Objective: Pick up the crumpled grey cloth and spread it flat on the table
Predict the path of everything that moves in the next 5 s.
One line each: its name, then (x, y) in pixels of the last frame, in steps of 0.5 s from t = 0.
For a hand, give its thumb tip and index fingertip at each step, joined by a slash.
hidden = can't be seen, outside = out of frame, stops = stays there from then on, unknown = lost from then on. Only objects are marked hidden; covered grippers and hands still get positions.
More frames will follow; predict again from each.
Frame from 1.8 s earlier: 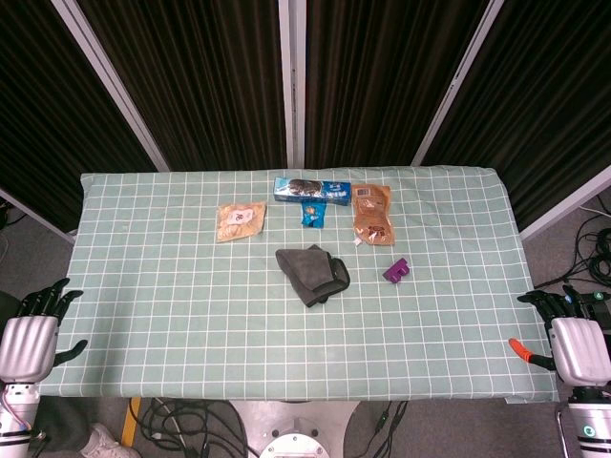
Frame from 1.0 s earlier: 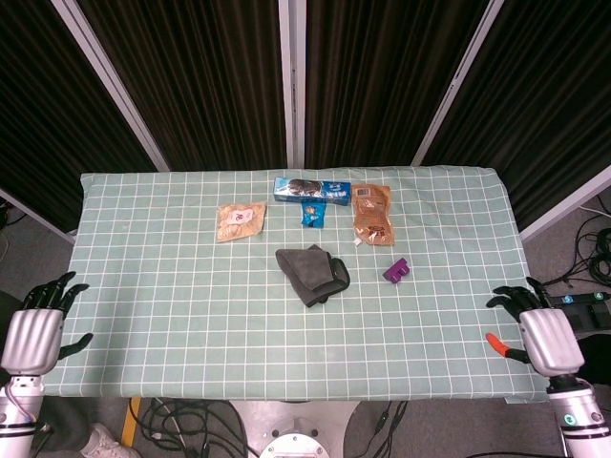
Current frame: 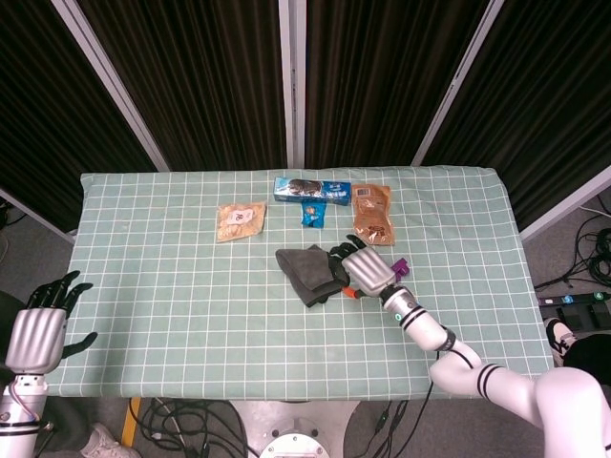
grey cloth with green underside: (313, 274) (313, 274) (314, 273) (323, 264) (319, 255) (289, 258) (280, 255) (276, 251) stops
left hand: (96, 334)/(93, 284) (108, 327)/(105, 278) (141, 314)/(138, 268) (192, 299)/(192, 257) (214, 298)/(216, 260) (227, 297)/(226, 262) (249, 290)/(243, 258) (259, 289)/(256, 255) (258, 285)/(253, 252) (252, 275)/(249, 252) (245, 263)/(245, 252)
right hand: (344, 289)/(332, 270) (332, 283)/(322, 268) (323, 267)/(315, 255) (326, 238)/(317, 225) (312, 225)/(301, 206) (270, 226)/(258, 206) (264, 220)/(251, 195) (256, 223)/(243, 196) (256, 224)/(243, 199) (263, 228)/(251, 204) (275, 234)/(265, 208)

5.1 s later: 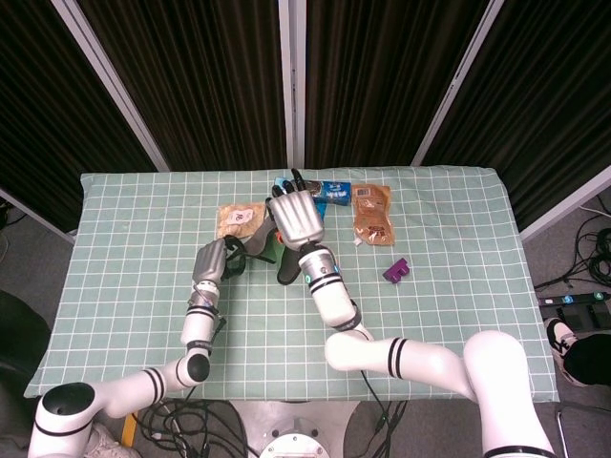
grey cloth with green underside: (274, 247) (284, 248) (284, 244) (282, 232) (289, 267) (295, 281) (285, 306) stops
left hand: (243, 260)/(244, 252) (239, 251)/(241, 243) (229, 235)/(232, 225) (219, 218)/(222, 209) (233, 270)/(237, 261) (244, 305)/(249, 297) (244, 322)/(268, 300) (219, 307)/(228, 266) (209, 302)/(212, 254) (209, 302)/(213, 255) (182, 294)/(181, 247)
right hand: (278, 236)/(268, 208) (304, 230)/(300, 215) (325, 225)/(322, 210) (334, 217)/(330, 203) (339, 263)/(333, 252) (341, 303)/(333, 291) (326, 337)/(312, 284) (326, 333)/(320, 299) (321, 339)/(318, 315) (332, 358)/(330, 338) (376, 327)/(377, 308)

